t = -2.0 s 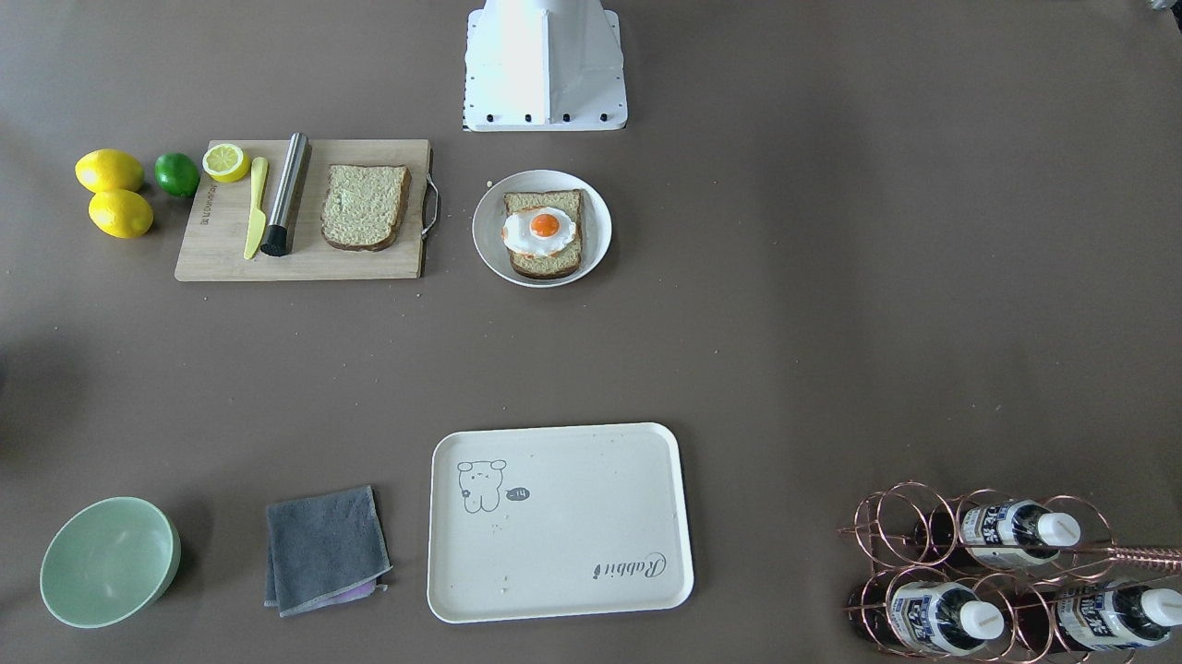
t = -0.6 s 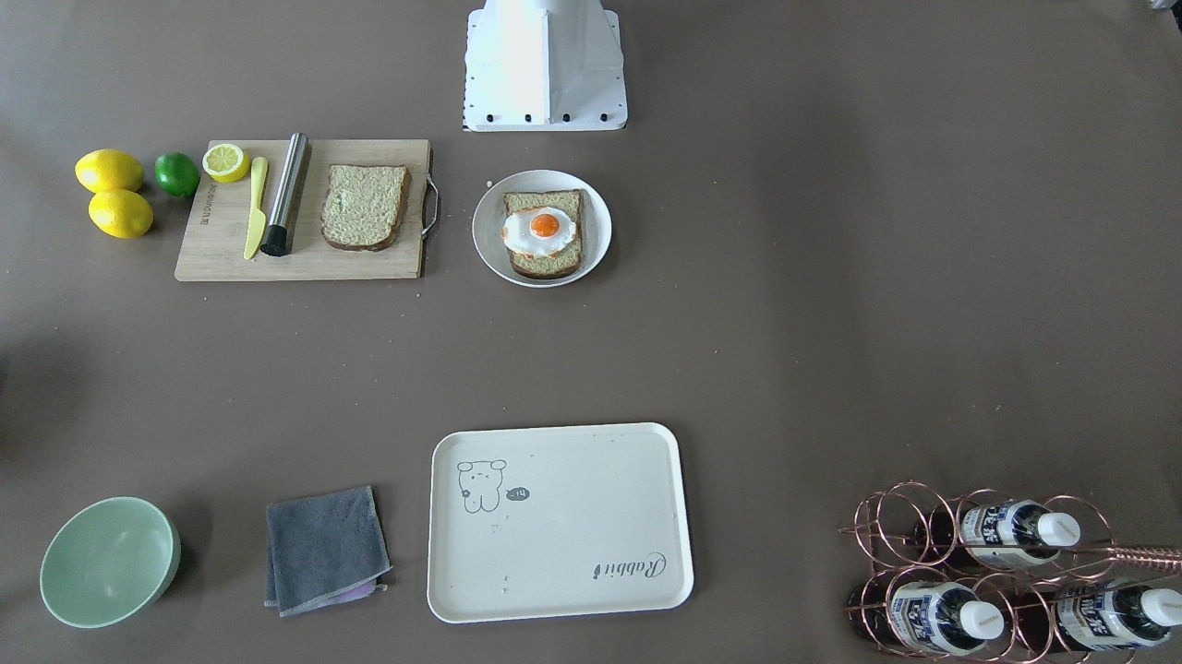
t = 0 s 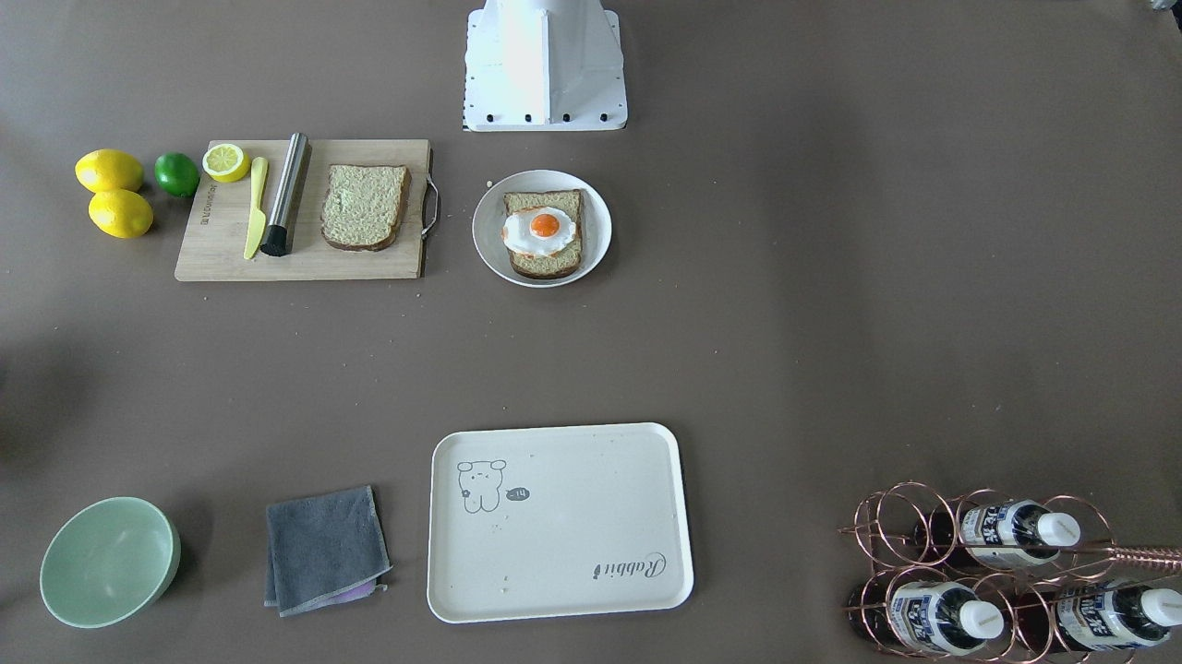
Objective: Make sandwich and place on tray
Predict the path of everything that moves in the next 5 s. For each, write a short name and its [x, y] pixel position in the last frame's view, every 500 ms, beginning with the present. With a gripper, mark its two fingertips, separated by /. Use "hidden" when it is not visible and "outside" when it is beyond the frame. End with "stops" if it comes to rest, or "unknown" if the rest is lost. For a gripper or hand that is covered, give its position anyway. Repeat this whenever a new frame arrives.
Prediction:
plain bread slice: [364, 207] [364, 207] [364, 207] [364, 207] [364, 207] [364, 207] [364, 207] [364, 207] [387, 208] [418, 210] [471, 209]
robot's right gripper: outside [87, 230]/[16, 240] [237, 218]/[177, 222] [317, 198]/[260, 201] [355, 196]/[305, 199] [353, 200]/[315, 201] [353, 199]/[324, 199] [350, 201]/[323, 201] [343, 201]/[337, 202] [373, 201]/[369, 201] [463, 204]/[461, 204]

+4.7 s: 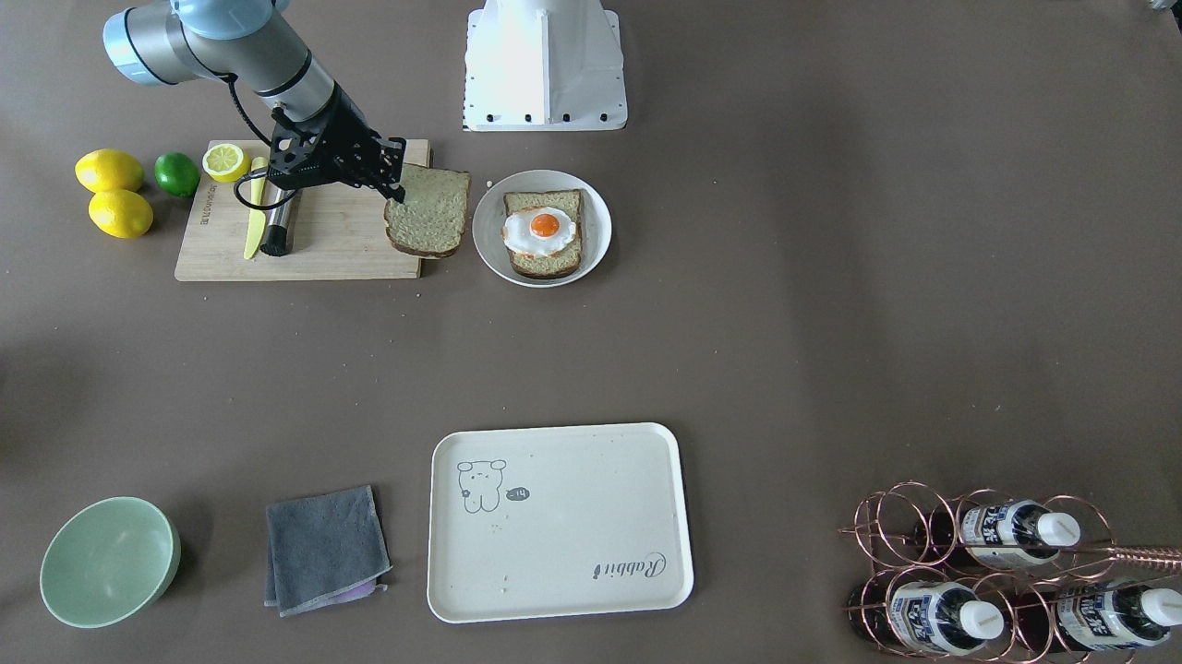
plain bread slice: [428, 210] [490, 208] [552, 207] [550, 213] stops
robot's left gripper: outside outside outside outside outside outside/[1172, 166] [1078, 212]/[1022, 201] [848, 235]/[794, 225] [696, 216]/[649, 206] [636, 217]/[598, 209] [619, 222]/[593, 217]
robot's right gripper: [400, 201]/[396, 201] [493, 204]/[490, 205] [526, 198]/[523, 199] [522, 206]/[519, 207] [518, 208]/[515, 209] [524, 209]/[488, 216] [466, 232]/[410, 240] [363, 252]/[302, 258] [225, 262]/[158, 273] [134, 258]/[65, 272] [93, 254]/[22, 268]

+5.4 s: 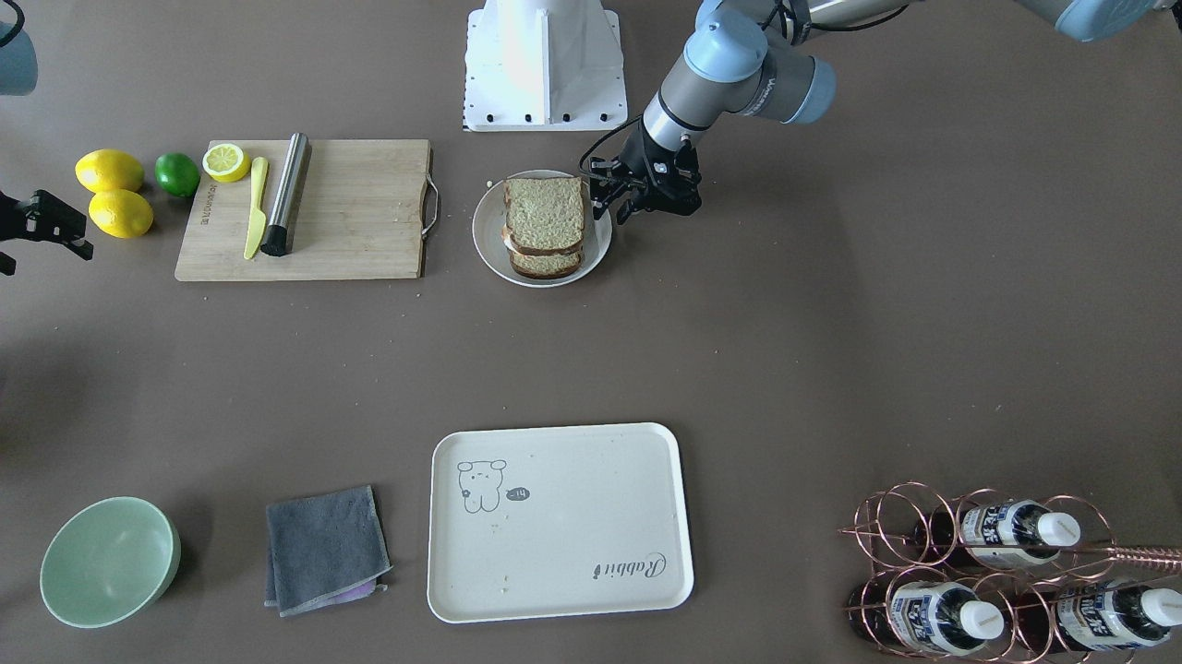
plain bread slice: [545, 216] [543, 215] [541, 214] [538, 213] [534, 212] [542, 293] [551, 381] [556, 439] [559, 475] [561, 502] [559, 503]
round white plate: [541, 229] [540, 228] [538, 227] [536, 226] [532, 225] [542, 308] [553, 399] [560, 456] [564, 492] [567, 519] [565, 519]
bread slice with fried egg: [543, 232] [542, 232] [540, 231] [538, 231] [534, 231] [544, 314] [555, 404] [561, 461] [563, 495] [565, 520] [563, 520]
robot's left gripper: [613, 226]/[591, 222] [610, 233]/[590, 230] [606, 234]/[593, 232] [601, 234]/[599, 234] [596, 232]/[595, 231] [615, 275]/[614, 275] [630, 377]/[628, 377] [638, 471]/[636, 471] [645, 503]/[643, 504] stops

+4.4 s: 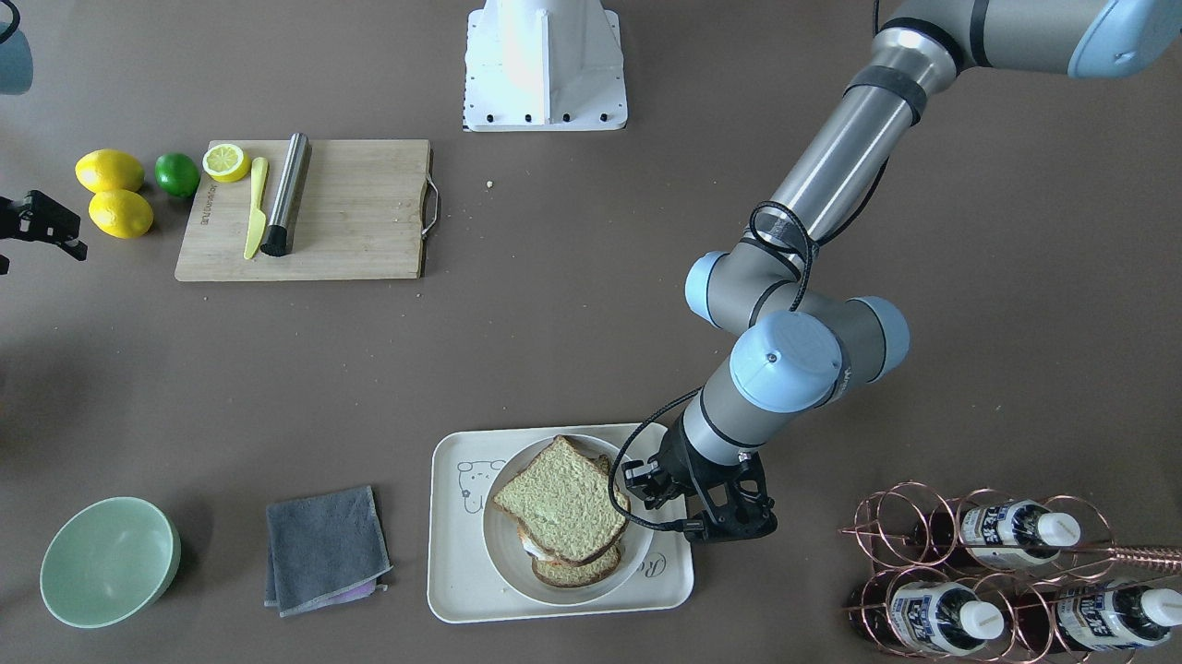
robot's left gripper: [647, 507]/[645, 507] [642, 505]/[640, 505] [650, 507]/[627, 508] [714, 474]/[685, 475] [871, 391]/[838, 389] [1057, 297]/[1011, 291] outside/[1165, 229] outside outside stops
robot's right gripper: [82, 255]/[10, 268] [81, 255]/[9, 268] [80, 255]/[7, 268] [81, 256]/[8, 270] [63, 259]/outside outside outside outside stops

